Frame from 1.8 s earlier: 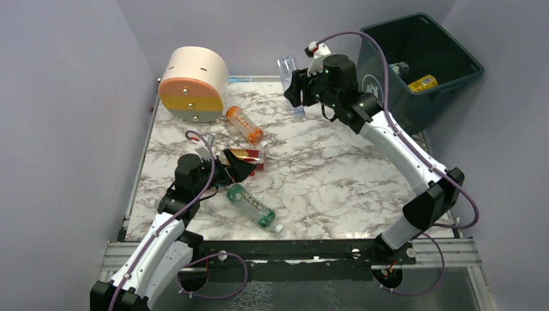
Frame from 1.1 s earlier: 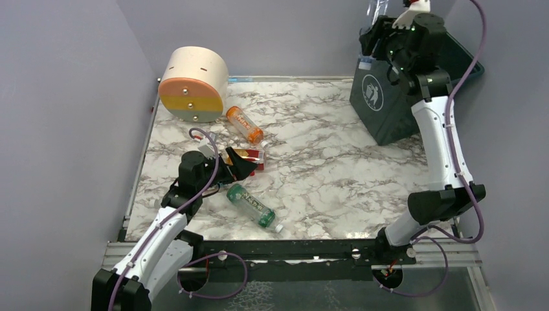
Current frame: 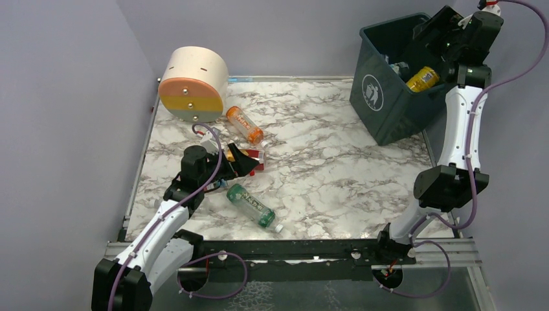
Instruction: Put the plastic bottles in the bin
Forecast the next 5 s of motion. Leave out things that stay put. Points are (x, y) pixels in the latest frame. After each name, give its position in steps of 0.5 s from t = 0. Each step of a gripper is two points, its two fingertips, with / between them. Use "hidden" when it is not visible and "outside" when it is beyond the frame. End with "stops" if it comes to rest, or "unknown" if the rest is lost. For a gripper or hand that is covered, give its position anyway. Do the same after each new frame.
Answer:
green bottle with white cap: (253, 207) (253, 207) (253, 207) (253, 207) (253, 207) (253, 207) (253, 207) (256, 199) (260, 189) (267, 173) (285, 137)
yellow bottle: (421, 81) (401, 74) stops
robot's left gripper: (242, 164)/(258, 161) (240, 163)/(257, 158) (229, 183)/(246, 169) (217, 170)/(236, 157) (221, 139)/(242, 136) (234, 135)/(252, 141) (235, 137)/(252, 143) stops
robot's right gripper: (417, 28)/(438, 43) (382, 39)/(401, 48) (298, 113)/(315, 109) (276, 179)/(290, 170) (261, 202)/(274, 190) (251, 217)/(264, 202) (251, 218)/(262, 205) (255, 214)/(265, 203) (259, 199)/(270, 188) (262, 184)/(273, 174) (283, 151)/(296, 144)

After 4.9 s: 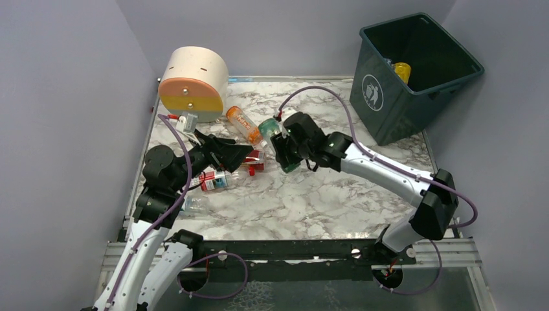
green bottle with white cap: (280, 146) (306, 101) (317, 65) (313, 53) (336, 37) (387, 29) (415, 29) hidden hidden hidden hidden
robot's left gripper: (236, 140)/(252, 146) (237, 140)/(253, 146) (242, 147)/(257, 152) (251, 152)/(264, 155) (254, 151)/(267, 153) (257, 153)/(270, 155) (261, 151)/(274, 154) (261, 152)/(275, 154) (258, 153)/(273, 155) (256, 152)/(271, 155) (254, 150)/(269, 154)
robot's right gripper: (278, 157)/(290, 150) (302, 111)/(316, 106) (312, 76)/(328, 72) (307, 64)/(321, 61) (326, 43)/(340, 42) (389, 24)/(404, 28) (415, 21)/(432, 29) (410, 26)/(432, 37) (348, 39)/(370, 44) (293, 70)/(311, 68) (269, 100)/(284, 96)

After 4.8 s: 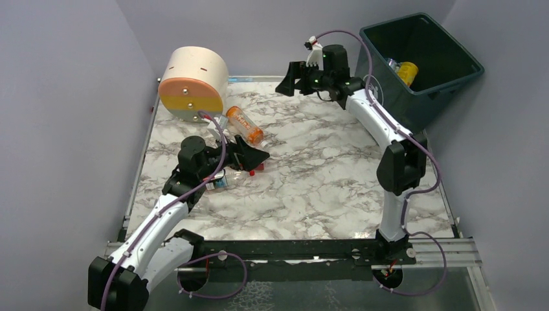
orange bottle: (245, 125) (245, 125) (245, 125) (245, 125) (245, 125) (246, 125) (249, 119) (258, 102) (274, 80) (287, 62) (328, 38)
robot's left gripper: (254, 150)/(269, 154) (253, 150)/(268, 154) (254, 145)/(267, 153) (255, 145)/(267, 154) (254, 145)/(267, 154) (254, 146)/(267, 155) (254, 146)/(266, 155) (253, 146)/(266, 155) (253, 146)/(266, 155) (255, 152)/(267, 159) (263, 159)/(275, 165)
robot's right gripper: (276, 90)/(292, 87) (260, 114)/(275, 110) (252, 121)/(265, 116) (243, 129)/(256, 121) (243, 133)/(257, 124) (244, 135)/(256, 127) (246, 133)/(256, 127) (252, 118)/(263, 111) (267, 97)/(280, 91) (283, 76)/(296, 71) (315, 56)/(330, 53)

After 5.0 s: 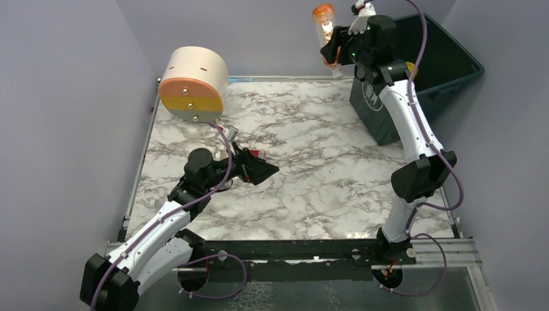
orange bottle: (329, 38) (387, 22) (423, 30) (403, 60) (404, 65) stops
yellow bottle: (407, 74) (407, 74) (408, 74) (413, 76) (415, 79) stops
robot's left gripper: (267, 160)/(279, 167) (275, 166)/(288, 173) (280, 166)/(293, 172) (278, 163)/(293, 168) (261, 157)/(281, 155) (214, 158)/(233, 142) (212, 166)/(227, 146) (229, 155)/(243, 136) (233, 155)/(246, 136) (232, 160)/(245, 141) (231, 164)/(244, 147)
robot's right gripper: (323, 49)/(338, 47) (378, 24)/(393, 27) (416, 26)/(429, 33) (408, 28)/(427, 41) (347, 36)/(368, 41) (305, 74)/(327, 74) (297, 100)/(317, 97) (297, 108)/(317, 106) (297, 112)/(317, 110) (297, 114)/(316, 111) (296, 117)/(314, 114)

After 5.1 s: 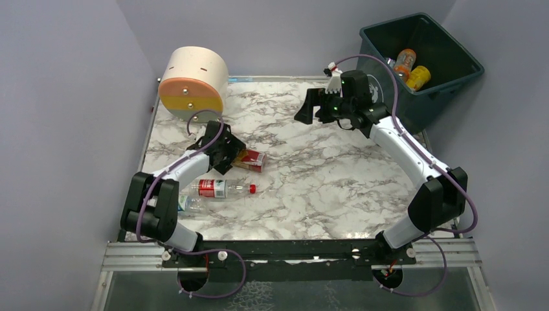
red and gold bottle: (244, 158) (244, 157) (244, 153) (246, 151) (249, 147) (254, 141) (258, 140) stops
clear bottle with red cap and red label: (222, 188) (223, 185) (224, 178) stops
robot's left gripper: (232, 165)/(244, 148) (234, 159)/(245, 147) (234, 155)/(245, 143) (237, 151)/(247, 140) (239, 152)/(249, 141) (244, 138)/(253, 129) (252, 140)/(260, 133) (255, 134)/(262, 129) stops
robot's right gripper: (295, 117)/(314, 114) (294, 120)/(312, 118) (291, 126)/(308, 123) (288, 129)/(304, 125) (276, 139)/(292, 133) (267, 146)/(280, 142) (269, 144)/(278, 143) (274, 151)/(280, 152) (273, 152)/(278, 153) (265, 155)/(271, 156) (259, 155)/(266, 156)

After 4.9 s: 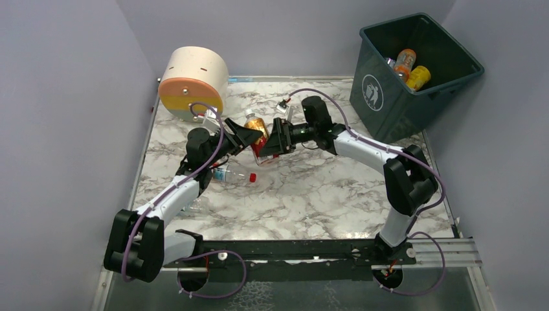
red and gold bottle: (259, 137) (260, 138) (261, 137) (265, 128) (291, 93) (330, 47) (379, 23) (410, 19) (425, 23) (407, 36) (390, 45)
robot's left gripper: (255, 137)/(262, 132) (253, 138)/(263, 130) (243, 142)/(254, 139) (236, 156)/(249, 152) (237, 157)/(250, 152) (238, 155)/(251, 150) stops
robot's right gripper: (259, 155)/(266, 155) (260, 156)/(265, 156) (262, 157)/(269, 157) (263, 147)/(271, 147) (290, 110)/(298, 111) (322, 69)/(328, 71) (366, 38)/(371, 43) (403, 29)/(408, 37) (409, 36)/(418, 45) (409, 38)/(423, 51) (402, 45)/(415, 59)

